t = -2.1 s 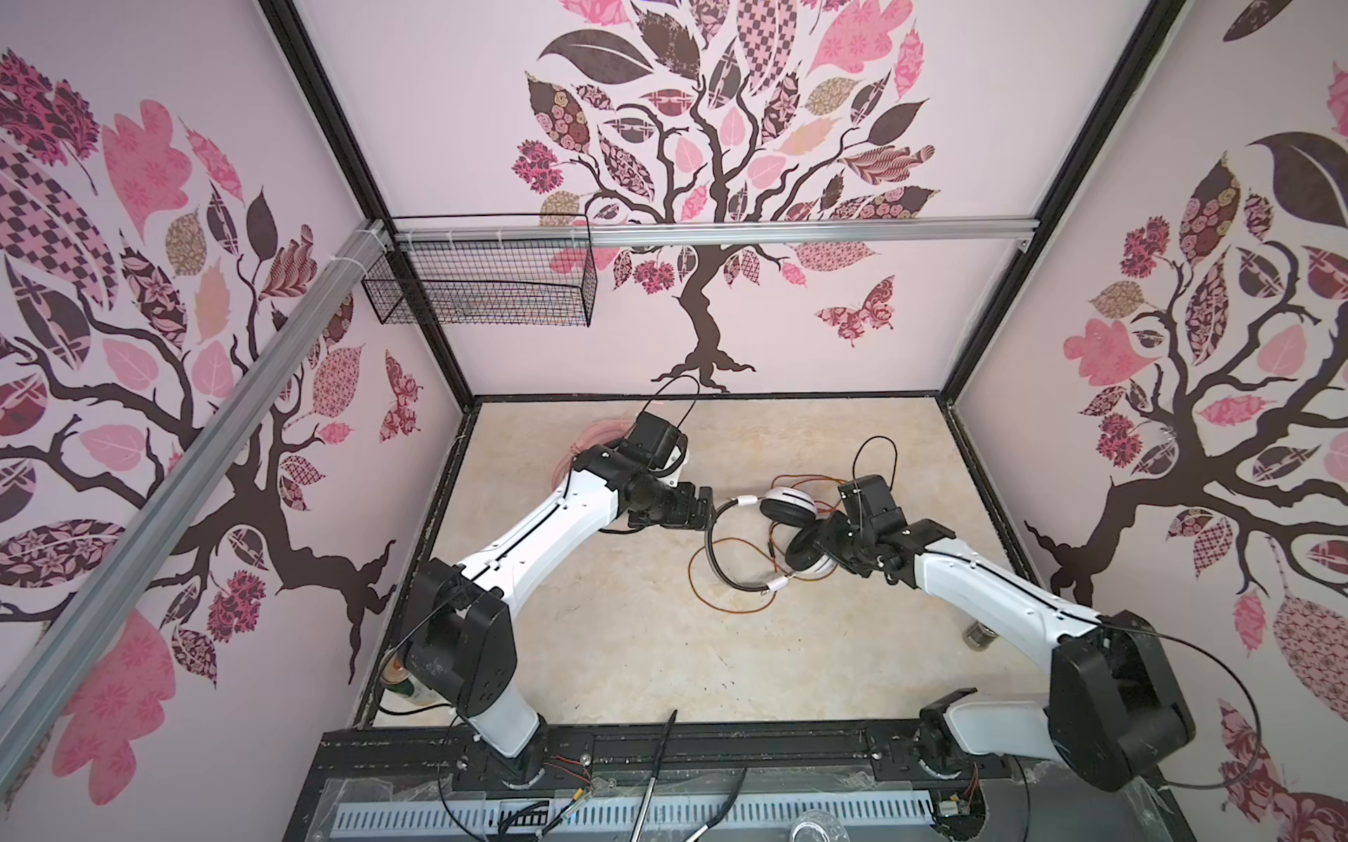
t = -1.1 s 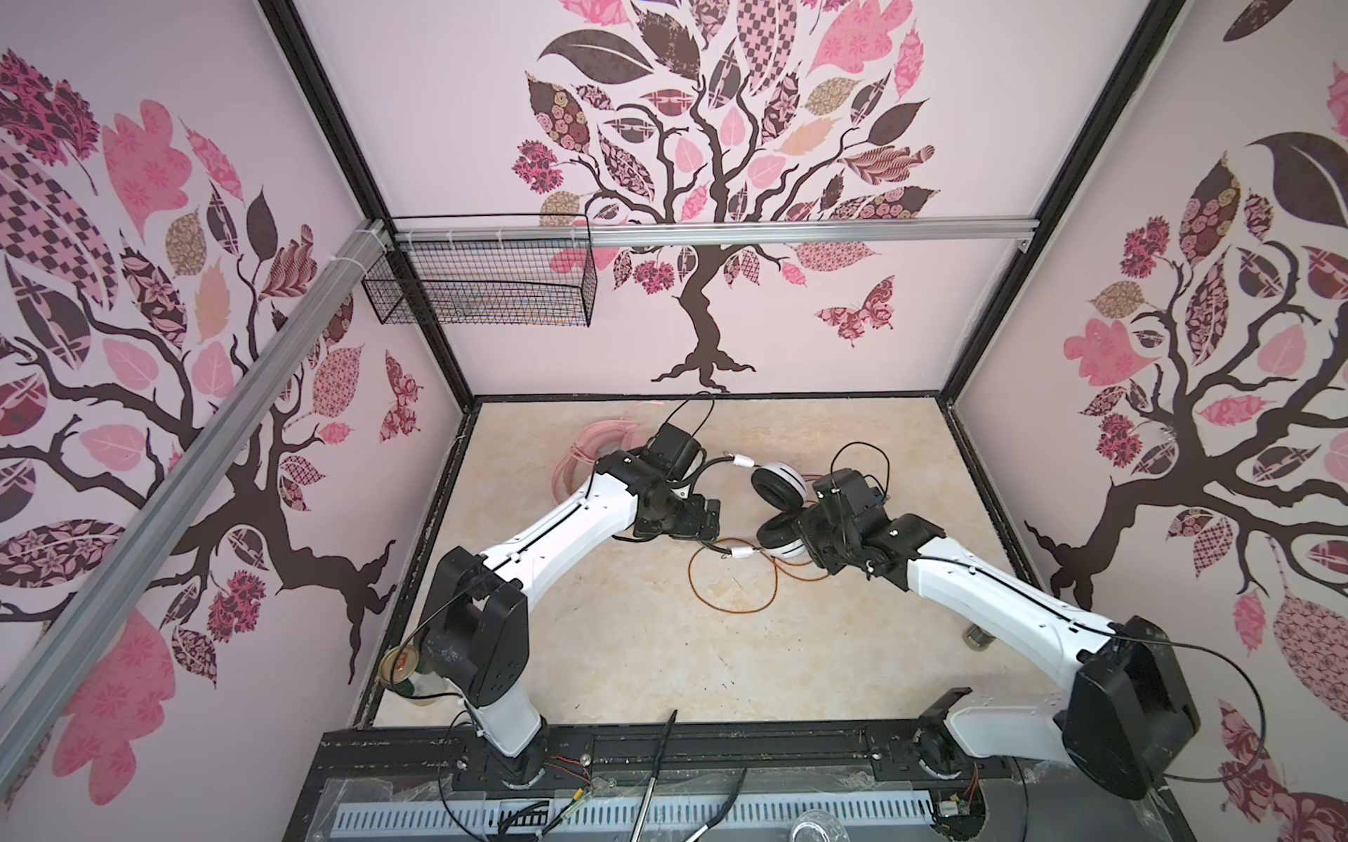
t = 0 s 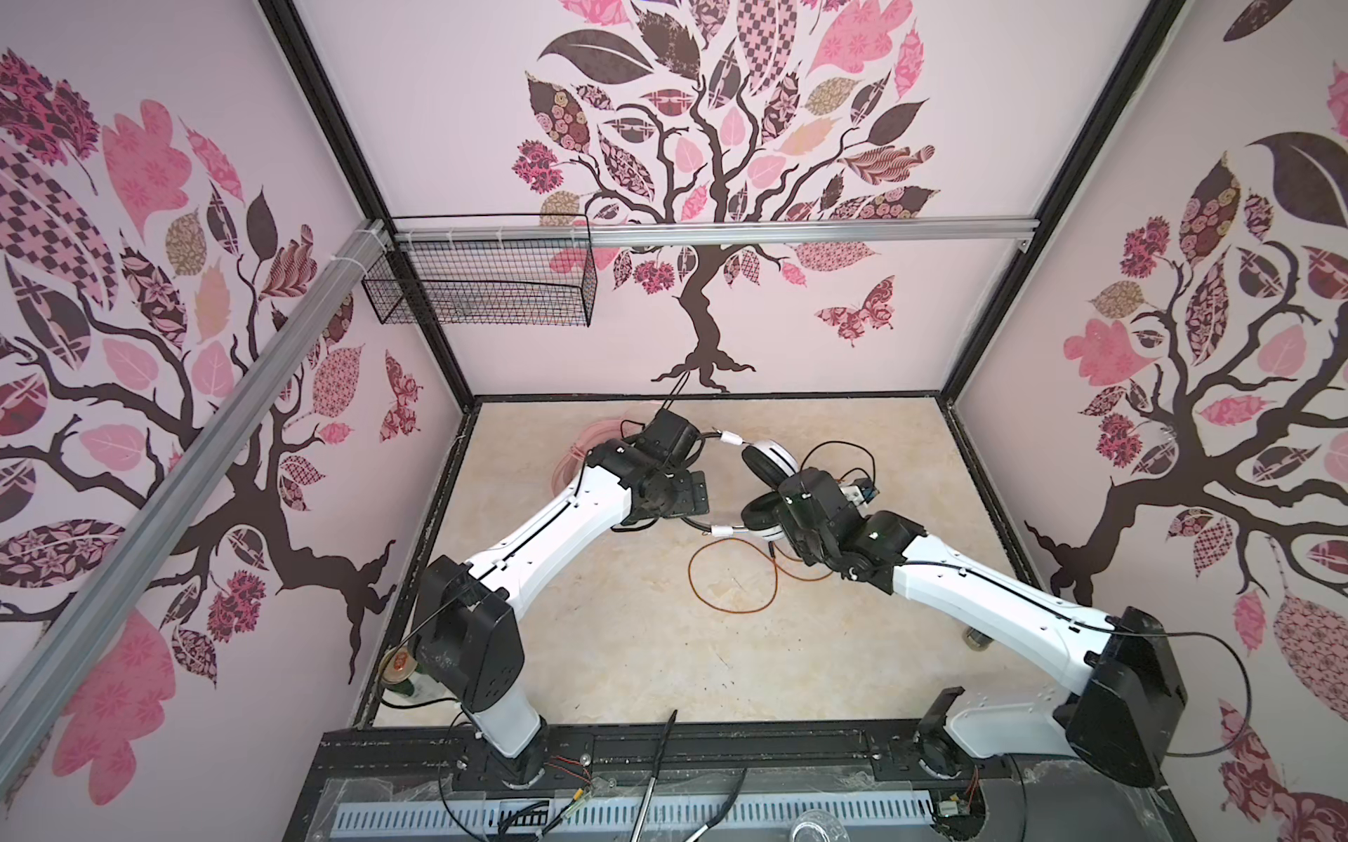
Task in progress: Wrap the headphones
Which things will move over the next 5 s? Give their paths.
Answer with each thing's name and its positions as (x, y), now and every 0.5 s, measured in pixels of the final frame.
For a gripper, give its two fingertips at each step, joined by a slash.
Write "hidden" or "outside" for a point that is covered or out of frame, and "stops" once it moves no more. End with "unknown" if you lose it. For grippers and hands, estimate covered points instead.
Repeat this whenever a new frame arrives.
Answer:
white and black headphones: (746, 486) (749, 483) (748, 484) (748, 483) (723, 490) (693, 520) (693, 537) (673, 510) (667, 496) (683, 500) (658, 476)
robot's left gripper: (645, 510)/(698, 501) (657, 517)/(697, 507) (672, 519)/(698, 513) (685, 511)/(694, 508) (682, 502)/(686, 501) (616, 524)/(620, 523) (638, 578)/(642, 577) (612, 546)/(616, 545) (592, 539)/(596, 537) (626, 557)/(630, 555) (591, 541)/(594, 537)
robot's right gripper: (782, 503)/(792, 521) (793, 499)/(804, 518) (792, 501)/(803, 519) (792, 500)/(803, 518) (777, 484)/(802, 516) (829, 488)/(865, 500) (784, 589)/(816, 583) (773, 584)/(800, 577) (823, 532)/(843, 542) (828, 535)/(848, 544) (797, 558)/(825, 550)

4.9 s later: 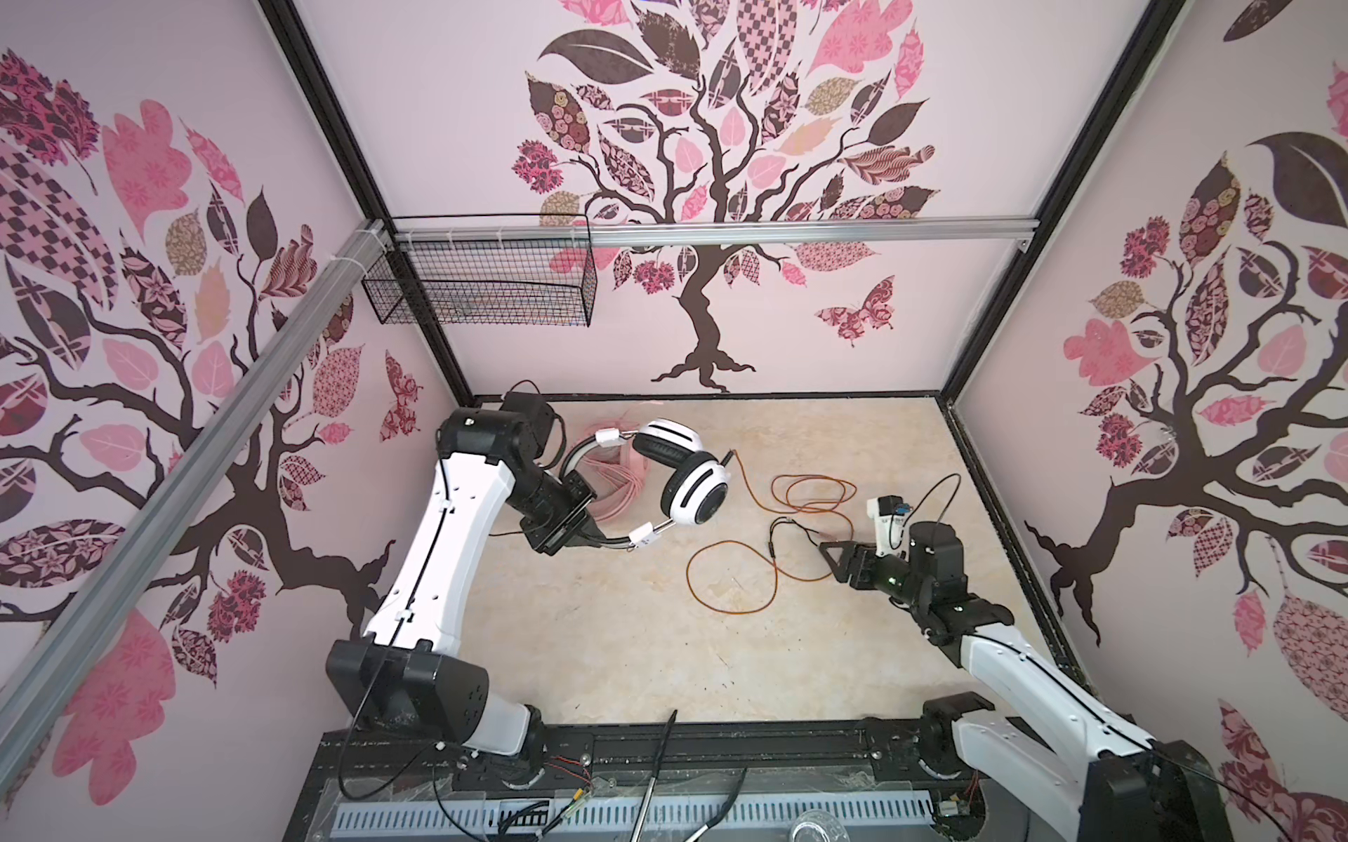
white and black headphones: (661, 478) (643, 466) (638, 458) (638, 455) (636, 453) (644, 448) (648, 454) (651, 466) (655, 478) (660, 488) (665, 499)
robot's left gripper: (600, 544)/(603, 540) (583, 538)/(586, 534) (583, 529)/(587, 525) (585, 527)/(588, 524) (587, 525)/(590, 521) (595, 522)/(597, 518) (617, 520)/(620, 517) (607, 521)/(610, 518) (603, 533)/(606, 530) (630, 535)/(633, 532) (615, 549)/(619, 547)
robot's right gripper: (819, 547)/(842, 548) (774, 536)/(801, 519) (770, 511)/(789, 498) (768, 505)/(792, 489) (769, 488)/(770, 487) (745, 547)/(747, 546) (722, 609)/(724, 607) (709, 635)/(711, 633) (720, 619)/(721, 616) (709, 614)/(710, 611) (695, 582)/(696, 580)

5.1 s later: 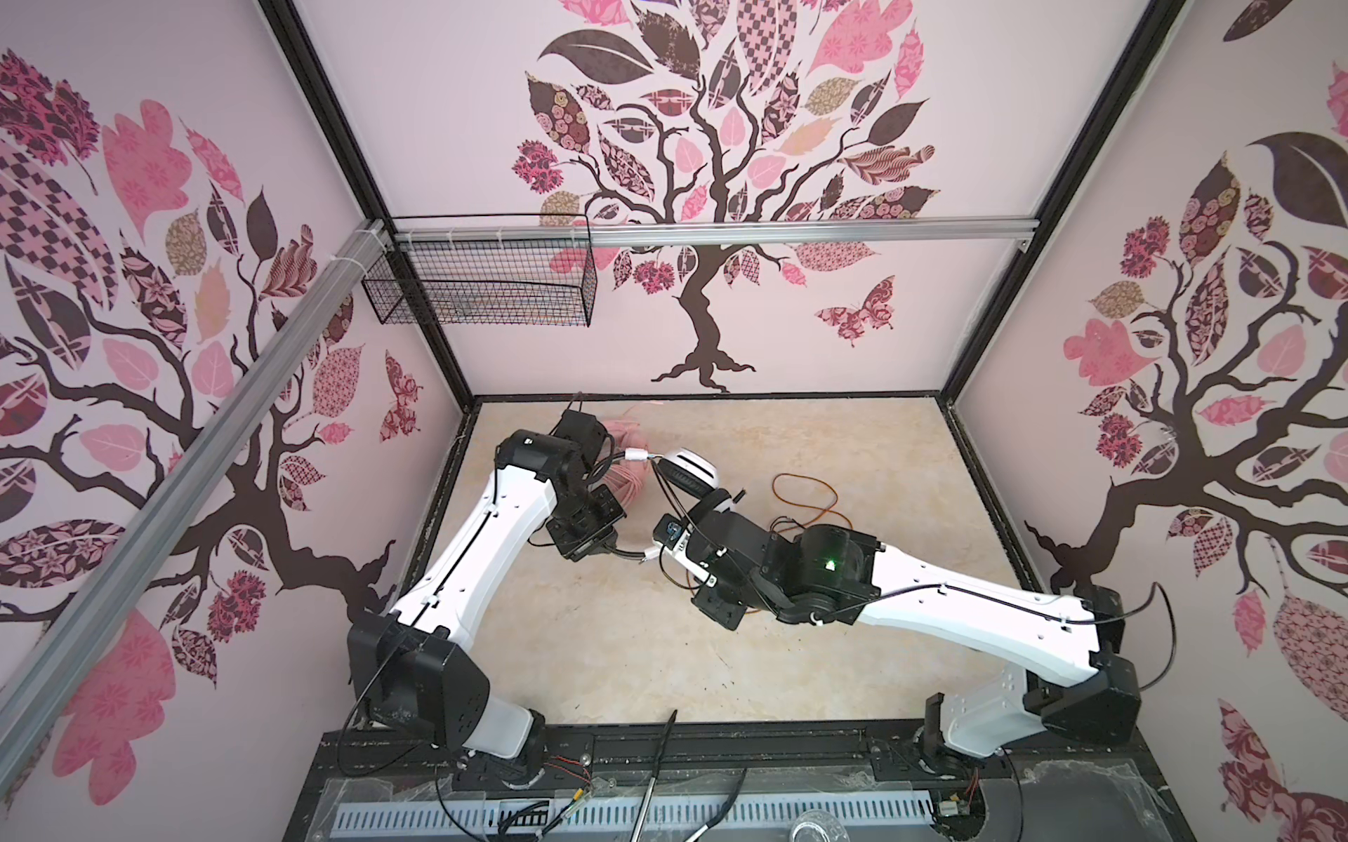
white and black headphones: (666, 501) (684, 542) (702, 582) (720, 623) (727, 580) (734, 537) (739, 499) (744, 495) (748, 486) (716, 456) (685, 425)
red headphone cable: (765, 537) (764, 541) (763, 545) (762, 549) (756, 548) (749, 546) (744, 545) (746, 543) (746, 539) (742, 545) (738, 550)
robot's left gripper: (610, 549)/(613, 547) (609, 564)/(613, 562) (634, 569)/(638, 569) (643, 595)/(648, 596) (634, 609)/(639, 609) (635, 545)/(639, 544) (655, 514)/(659, 513) (658, 511)/(662, 510) (662, 501)/(666, 500) (646, 482)/(650, 480) (621, 457)/(624, 455)
robot's right gripper: (698, 576)/(699, 574) (731, 547)/(732, 545) (761, 530)/(762, 528) (769, 527)/(777, 513) (789, 497)/(806, 484) (775, 558)/(790, 553) (755, 533)/(769, 527) (755, 522)/(773, 510) (749, 526)/(764, 515) (740, 539)/(741, 538) (725, 581)/(726, 579)

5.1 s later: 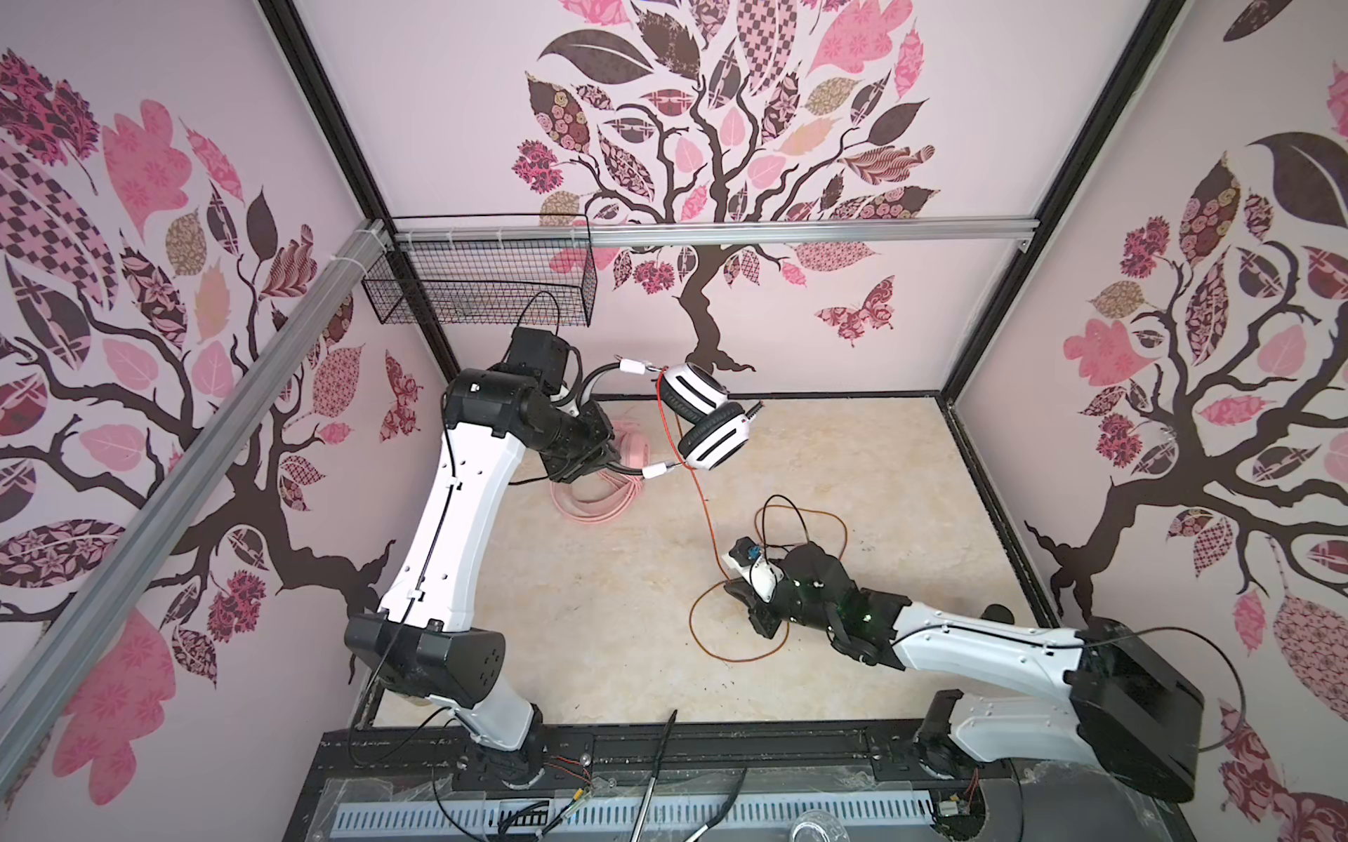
white and black headphones: (678, 419) (652, 439) (651, 467) (682, 540) (714, 588) (728, 593) (743, 582) (749, 530) (746, 509) (724, 480) (679, 432)
red headphone cable: (737, 552) (727, 555) (722, 564) (734, 587) (742, 596) (744, 597) (744, 595) (744, 580) (741, 578) (734, 575) (723, 572)
robot's left gripper: (612, 459)/(615, 456) (572, 480)/(575, 477) (572, 491)/(576, 489) (609, 540)/(613, 540) (626, 567)/(630, 568) (643, 579)/(647, 580) (660, 559)/(665, 559) (665, 510)/(669, 509) (654, 499)/(658, 498) (649, 494)/(653, 493) (609, 453)/(613, 451)
robot's right gripper: (727, 587)/(728, 585) (727, 584)/(728, 582) (716, 571)/(717, 569) (753, 524)/(755, 522) (764, 521)/(765, 519) (753, 542)/(763, 530) (747, 556)/(762, 539) (733, 566)/(747, 552) (740, 587)/(752, 572) (741, 579)/(742, 578) (721, 609)/(722, 607)

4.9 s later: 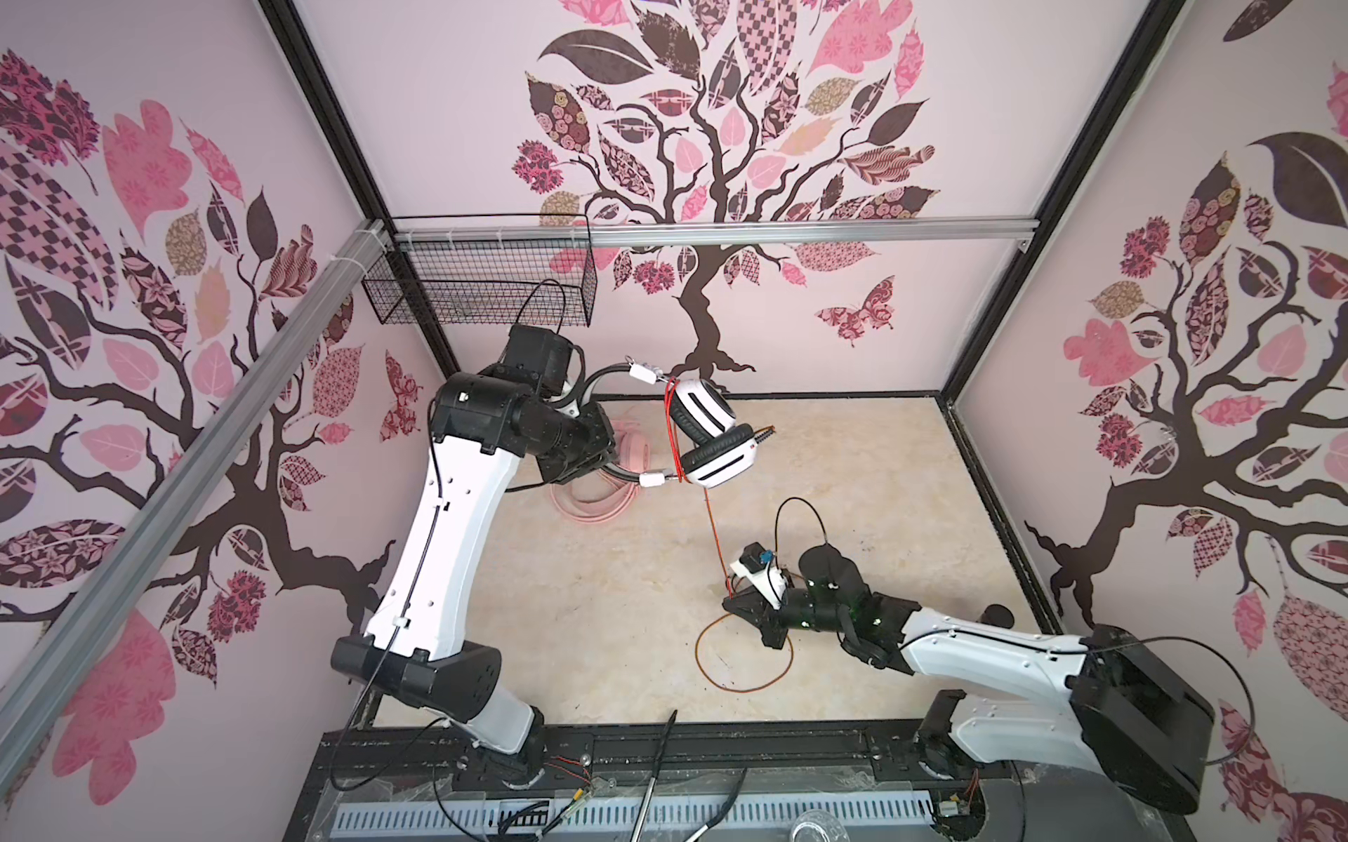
white and black headphones: (685, 429) (659, 440) (663, 467) (668, 501) (679, 520) (691, 539) (707, 570) (715, 607) (713, 564) (706, 515) (686, 486)
red headphone cable: (722, 566) (725, 594) (733, 625) (741, 638) (749, 643) (757, 647) (758, 645) (759, 658) (757, 643) (752, 626) (743, 622)
robot's left gripper: (610, 457)/(614, 455) (586, 468)/(590, 466) (592, 489)/(596, 487) (591, 504)/(595, 503) (634, 536)/(638, 537) (613, 510)/(617, 511) (625, 540)/(629, 541) (637, 562)/(641, 564) (630, 558)/(634, 559) (631, 526)/(635, 525) (616, 504)/(619, 502)
robot's right gripper: (725, 605)/(725, 603) (732, 607)/(733, 604) (705, 612)/(706, 610) (736, 572)/(738, 569) (784, 543)/(786, 541) (788, 535)/(789, 532) (769, 519)/(771, 516) (752, 524)/(754, 522) (749, 559)/(761, 541) (760, 554)/(782, 536) (767, 582)/(785, 570)

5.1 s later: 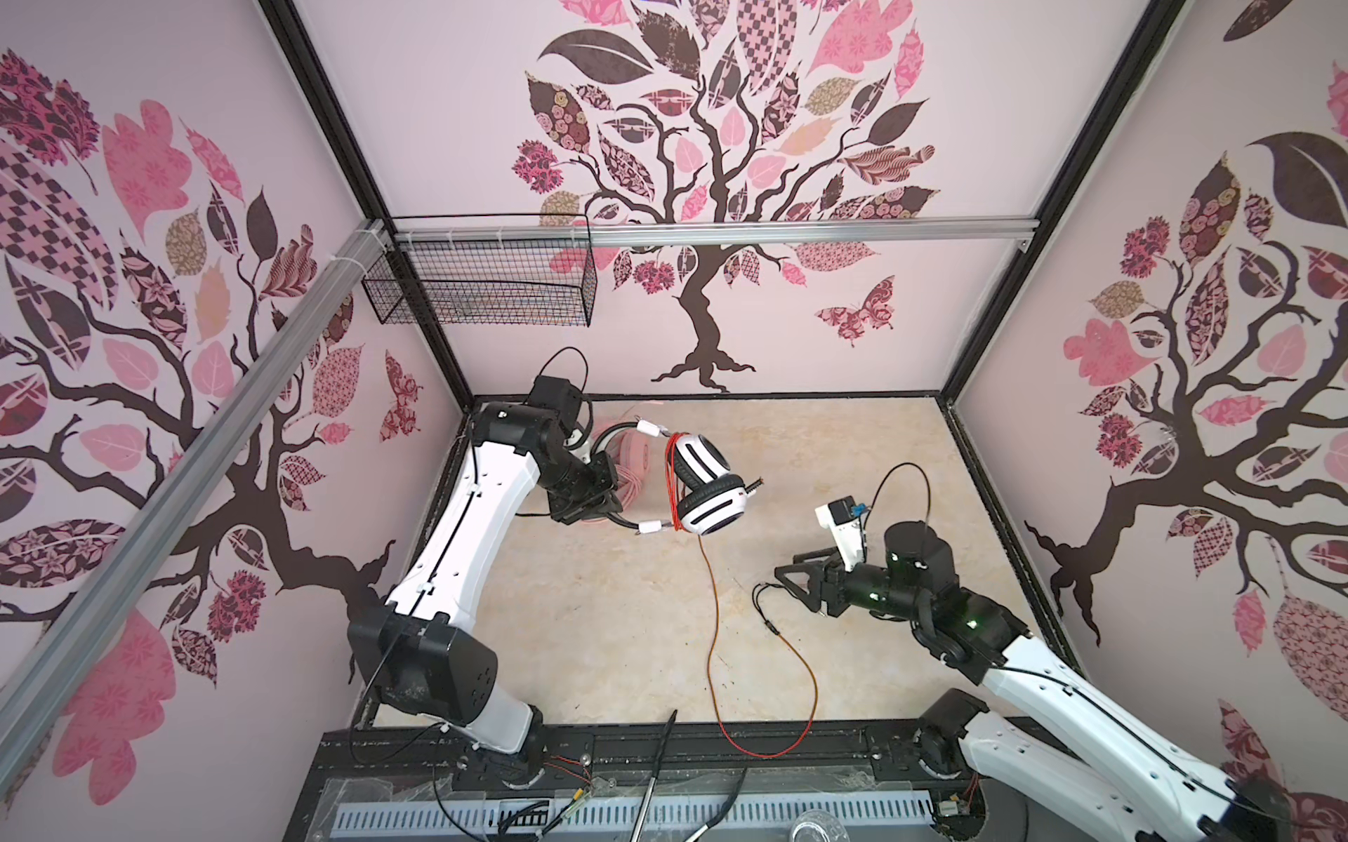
white and black headphones: (682, 480) (690, 528) (706, 557) (721, 568) (727, 568) (728, 566) (722, 570) (715, 574) (714, 572) (722, 570) (727, 566)
red headphone cable: (741, 621) (747, 636) (754, 650) stops
robot's left gripper: (616, 511)/(619, 510) (623, 556)/(626, 555) (637, 575)/(641, 574) (652, 582)/(655, 581) (659, 583)/(663, 582) (654, 575)/(658, 574) (648, 569)/(652, 569) (637, 563)/(641, 564) (640, 566)/(644, 566) (649, 568)/(653, 568) (657, 573)/(661, 573)
robot's right gripper: (775, 572)/(793, 560) (745, 561)/(771, 538) (739, 576)/(766, 549) (730, 579)/(756, 552) (737, 572)/(764, 549) (755, 558)/(775, 541) (760, 561)/(777, 544) (756, 579)/(781, 549) (742, 587)/(770, 560) (733, 581)/(765, 555) (755, 557)/(773, 545)

